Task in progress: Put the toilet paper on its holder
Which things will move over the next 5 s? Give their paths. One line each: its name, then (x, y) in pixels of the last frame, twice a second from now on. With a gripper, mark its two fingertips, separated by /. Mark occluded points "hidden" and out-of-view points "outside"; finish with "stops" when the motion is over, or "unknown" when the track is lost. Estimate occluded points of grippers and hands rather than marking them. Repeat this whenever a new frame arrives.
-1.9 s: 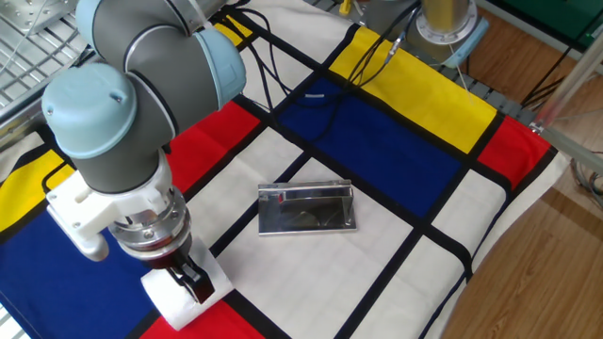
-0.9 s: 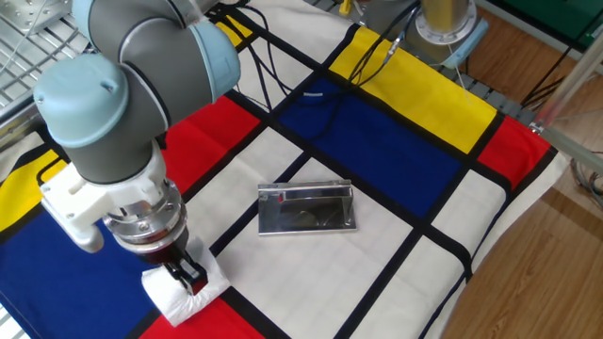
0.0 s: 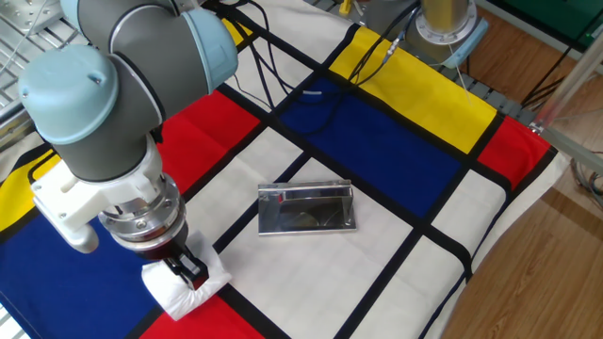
white toilet paper roll: (186, 277) (189, 274) (186, 274) (184, 276) (190, 273) (202, 262) (211, 246) (214, 231) (215, 222) (216, 216) (217, 216)
robot gripper: (200, 284)/(179, 264) (202, 281)/(181, 261) (199, 281)/(178, 261) (197, 283)/(176, 262) (204, 279)/(183, 259) (216, 267)/(196, 247) (225, 252)/(204, 232) (224, 242)/(208, 218) (221, 233)/(208, 209) (224, 227)/(210, 204) (226, 226)/(211, 203)

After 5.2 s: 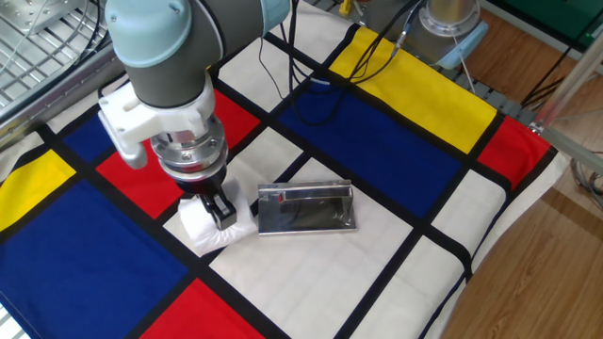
white toilet paper roll: (218, 217) (224, 215) (236, 211) (248, 211) (249, 211) (247, 209) (248, 207) (251, 204) (252, 203) stops
robot gripper: (227, 226)/(212, 203) (234, 223)/(218, 201) (247, 218)/(230, 196) (260, 218)/(241, 197) (261, 218)/(243, 197) (258, 218)/(240, 196) (258, 214)/(242, 192) (262, 210)/(244, 189) (263, 209)/(245, 188) (264, 207)/(247, 187) (266, 206)/(248, 185)

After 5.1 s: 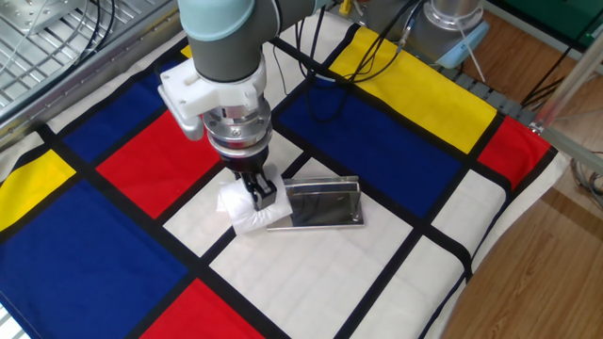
white toilet paper roll: (255, 200) (256, 198) (259, 197) (263, 198) (266, 201) (264, 200) (265, 196) stops

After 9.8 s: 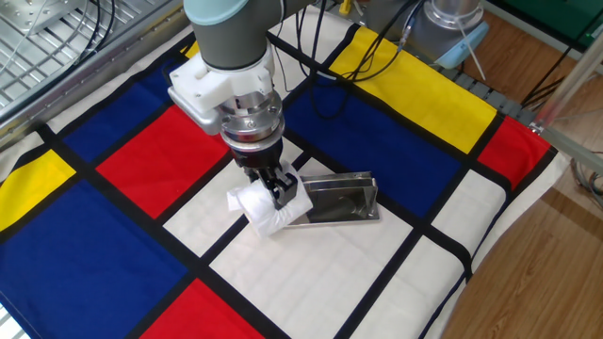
white toilet paper roll: (273, 199) (276, 198) (276, 198) (270, 200) (265, 201) (263, 196) (263, 191) (267, 183) (268, 179) (268, 176) (268, 172)
robot gripper: (286, 202)/(264, 185) (289, 201)/(266, 184) (289, 201)/(265, 184) (285, 202)/(260, 185) (281, 201)/(255, 185) (279, 195)/(252, 180) (279, 189)/(253, 174) (283, 181)/(257, 166) (284, 178)/(259, 162) (282, 175)/(259, 159) (282, 173)/(259, 156)

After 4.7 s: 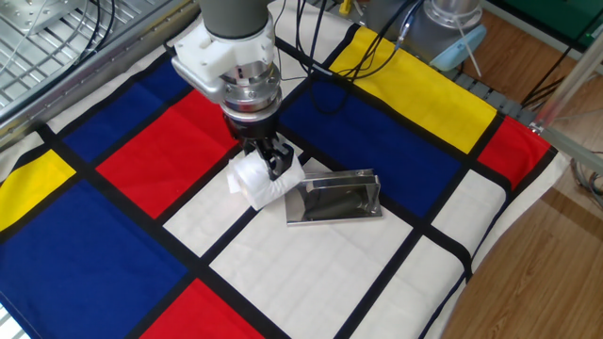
white toilet paper roll: (268, 174) (268, 171) (271, 173) (275, 176) (279, 186) (283, 204) (282, 214) (277, 213) (270, 211) (265, 210) (262, 213)
chrome toilet paper holder: (333, 198) (333, 198) (333, 198) (333, 198) (336, 202) (341, 210) stops
robot gripper: (282, 174)/(258, 157) (282, 173)/(259, 156) (286, 173)/(262, 156) (290, 175)/(265, 160) (293, 186)/(268, 171) (298, 205)/(272, 190) (298, 216)/(272, 200) (292, 214)/(266, 199) (285, 210)/(259, 195) (280, 209)/(254, 194) (278, 211)/(251, 196)

